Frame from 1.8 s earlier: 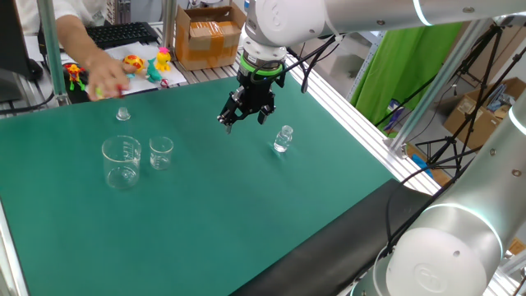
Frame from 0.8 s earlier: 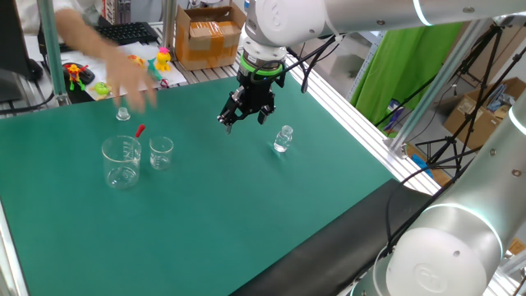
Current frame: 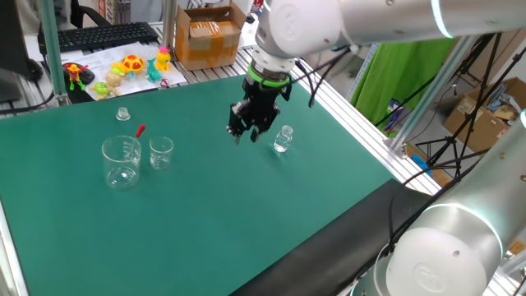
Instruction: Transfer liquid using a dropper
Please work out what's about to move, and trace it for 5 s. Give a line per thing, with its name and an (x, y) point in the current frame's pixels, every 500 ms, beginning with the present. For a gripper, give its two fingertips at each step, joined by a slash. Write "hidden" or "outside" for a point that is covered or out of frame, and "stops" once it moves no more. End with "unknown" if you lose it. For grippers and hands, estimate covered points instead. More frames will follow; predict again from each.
gripper: (233, 141)/(253, 138) (239, 144)/(243, 143) (239, 145)/(239, 145) (230, 140)/(230, 140) (212, 134)/(213, 134) (184, 131)/(196, 130) (172, 134)/(187, 133) (173, 135)/(187, 134) (169, 136)/(190, 132) (168, 136)/(192, 129) (162, 125)/(183, 121)

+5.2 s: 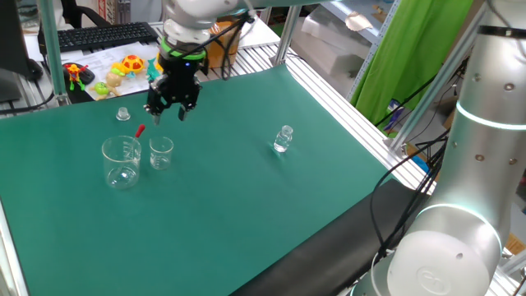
gripper: (157, 123)/(179, 119) (151, 124)/(173, 120) (143, 123)/(166, 121) (136, 126)/(159, 124) (136, 127)/(159, 125) (139, 128)/(155, 126) (138, 129)/(153, 127) (140, 131)/(148, 130) stops

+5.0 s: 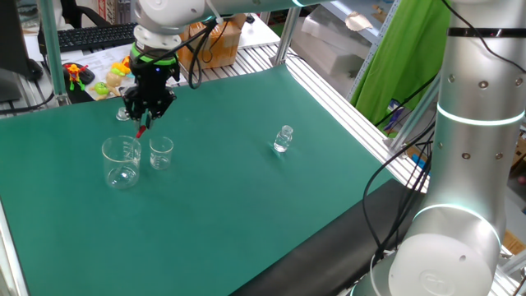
glass dropper with red bulb: (130, 150) (131, 150) (136, 145) (144, 136) (154, 123) (164, 111) (177, 97) (191, 97) (205, 101) stops
gripper: (138, 128)/(146, 127) (141, 127)/(141, 127) (143, 124)/(144, 124) (153, 116)/(153, 116) (164, 100)/(165, 99) (177, 80)/(177, 80) (184, 70)/(185, 70) (199, 72)/(199, 72) (208, 75)/(209, 75) stops

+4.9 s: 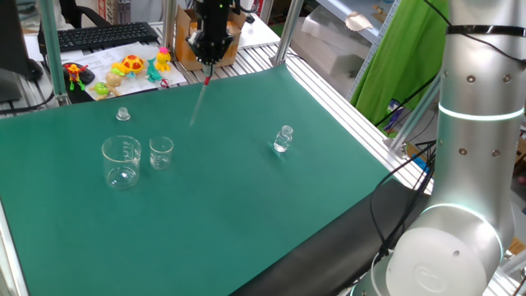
glass dropper with red bulb: (201, 99) (206, 96) (216, 92) (240, 90) (263, 88) (275, 91) (277, 91) (276, 91) (275, 90) (282, 89) (287, 89)
gripper: (208, 75)/(208, 75) (209, 75)/(210, 75) (222, 64)/(222, 63) (245, 57)/(245, 57) (270, 63)/(270, 62) (283, 66)/(284, 66) (283, 67)/(284, 66) (284, 67)/(284, 67) (283, 66)/(284, 66) (287, 66)/(288, 66) (297, 65)/(297, 65)

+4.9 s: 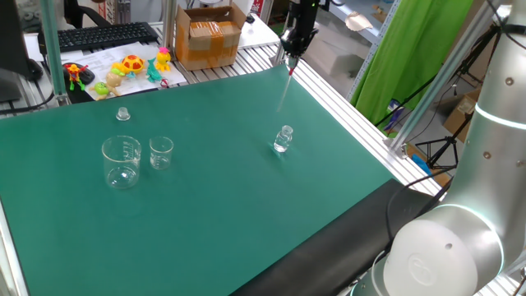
glass dropper with red bulb: (286, 88) (293, 93) (299, 97) (297, 99) (296, 102) (294, 107) (291, 116) (289, 126) stops
gripper: (293, 65)/(293, 65) (306, 72)/(307, 72) (308, 71)/(309, 71) (308, 74)/(308, 74) (305, 77)/(306, 77) (302, 85)/(302, 85) (302, 97)/(303, 96) (299, 103)/(299, 103) (298, 104)/(298, 104) (297, 105)/(299, 104) (294, 106)/(302, 102)

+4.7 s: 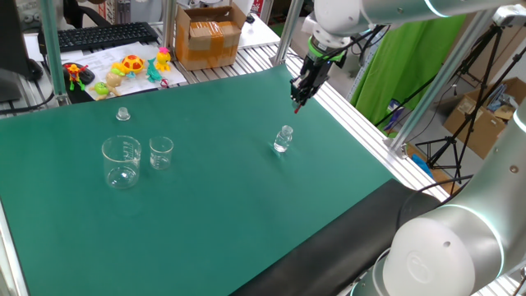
gripper: (296, 105)/(299, 104) (292, 106)/(304, 101) (289, 106)/(310, 96) (291, 106)/(309, 97) (298, 105)/(310, 99) (301, 104)/(307, 102) (304, 103)/(304, 103) (303, 104)/(305, 103) (299, 106)/(310, 100) (300, 107)/(310, 102) (303, 107)/(307, 105)

